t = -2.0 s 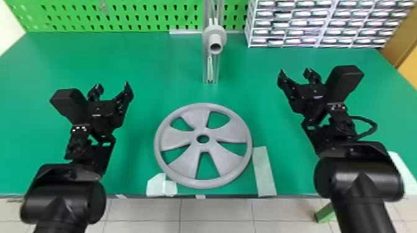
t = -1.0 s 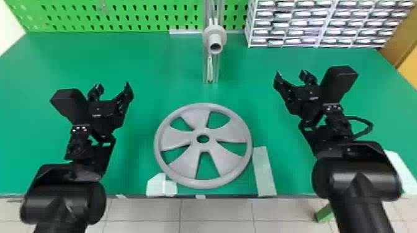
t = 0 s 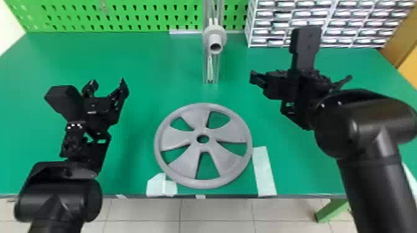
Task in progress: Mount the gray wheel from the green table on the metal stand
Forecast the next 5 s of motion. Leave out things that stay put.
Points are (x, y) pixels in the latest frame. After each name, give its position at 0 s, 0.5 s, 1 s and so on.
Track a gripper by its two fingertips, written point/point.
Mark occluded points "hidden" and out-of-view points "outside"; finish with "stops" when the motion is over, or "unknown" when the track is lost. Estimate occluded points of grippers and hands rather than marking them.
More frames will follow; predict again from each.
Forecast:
robot's left gripper: (96, 77)/(121, 76) (96, 66)/(123, 67) (98, 62)/(125, 64) (99, 61)/(126, 63) (103, 59)/(130, 63) (104, 57)/(131, 61) (106, 52)/(133, 57) (106, 48)/(133, 54) (107, 45)/(134, 51) (108, 42)/(135, 49) (107, 41)/(134, 47)
robot's right gripper: (254, 71)/(276, 70) (234, 92)/(255, 91) (216, 111)/(236, 110) (226, 123)/(246, 121) (232, 132)/(251, 131) (237, 137)/(256, 136) (241, 140)/(260, 139) (240, 137)/(259, 136) (235, 140)/(253, 138) (235, 145)/(252, 143) (236, 148)/(250, 146)

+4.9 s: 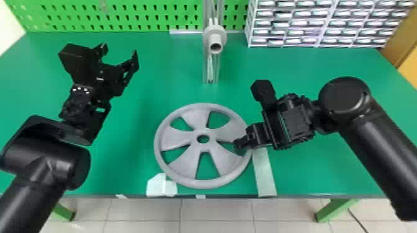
gray wheel: (203, 144) (200, 146) (201, 157) (206, 159) (213, 153) (217, 141) (217, 124) (213, 116) (211, 112) (209, 104) (211, 92)
robot's left gripper: (107, 41)/(134, 48) (106, 40)/(134, 46) (106, 40)/(134, 47) (107, 40)/(134, 47) (103, 36)/(132, 42) (99, 35)/(129, 40) (101, 40)/(130, 44) (103, 47)/(132, 49) (105, 52)/(133, 53) (103, 57)/(131, 57) (108, 64)/(137, 63)
robot's right gripper: (235, 147)/(251, 145) (237, 150)/(249, 148) (242, 150)/(245, 150) (246, 149)/(249, 149) (255, 139)/(258, 138) (260, 128)/(264, 127) (263, 113)/(266, 112) (259, 103)/(263, 102) (260, 103)/(264, 103) (260, 95)/(264, 94) (263, 83)/(268, 83)

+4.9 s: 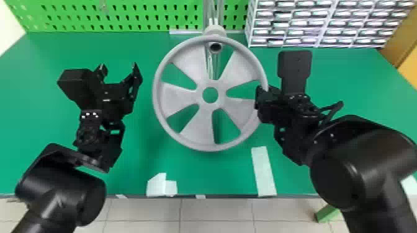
gray wheel: (210, 94) (213, 83) (214, 77) (213, 70) (212, 64) (207, 63) (204, 63) (205, 61) (207, 60) (209, 58) (211, 56)
robot's left gripper: (106, 62)/(134, 61) (114, 70)/(143, 67) (128, 84)/(156, 81) (147, 91)/(174, 88) (150, 97)/(174, 92) (153, 96)/(175, 89) (155, 95)/(175, 87) (149, 89)/(166, 81) (161, 80)/(165, 78) (170, 76)/(173, 75) (178, 72)/(180, 71)
robot's right gripper: (263, 86)/(267, 85) (266, 77)/(270, 76) (267, 71)/(272, 71) (267, 66)/(271, 66) (268, 61)/(272, 61) (263, 59)/(268, 59) (261, 59)/(266, 59) (262, 58)/(267, 58) (261, 59)/(265, 59) (263, 59)/(267, 59) (270, 57)/(274, 57)

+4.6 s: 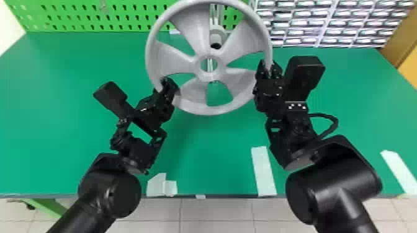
gray wheel: (209, 58) (211, 55) (213, 52) (215, 50) (217, 47) (217, 45) stops
robot's left gripper: (171, 75)/(174, 74) (179, 71)/(182, 70) (176, 61)/(178, 60) (173, 59)/(176, 59) (176, 55)/(179, 54) (174, 53)/(177, 53) (173, 54)/(176, 54) (172, 53)/(174, 52) (172, 51)/(175, 51) (172, 52)/(175, 51) (170, 51)/(170, 51)
robot's right gripper: (264, 59)/(269, 59) (270, 57)/(275, 57) (270, 54)/(275, 55) (271, 52)/(276, 52) (274, 49)/(278, 49) (273, 46)/(277, 46) (270, 48)/(274, 48) (269, 47)/(274, 47) (270, 45)/(274, 45) stops

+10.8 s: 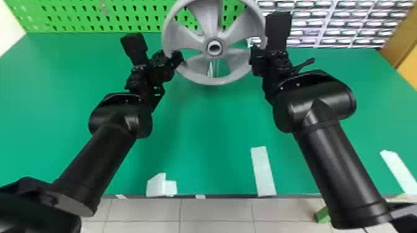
robot's left gripper: (162, 50)/(175, 48) (159, 52)/(178, 49) (161, 50)/(181, 48) (160, 52)/(179, 49) (158, 53)/(177, 50) (153, 56)/(180, 51) (153, 56)/(181, 52) (152, 57)/(182, 53) (150, 58)/(180, 54) (149, 58)/(179, 54) (146, 57)/(177, 53)
robot's right gripper: (262, 44)/(271, 43) (255, 45)/(275, 43) (253, 42)/(273, 41) (252, 42)/(274, 41) (252, 43)/(275, 42) (247, 46)/(282, 44) (248, 46)/(283, 44) (247, 45)/(285, 43) stops

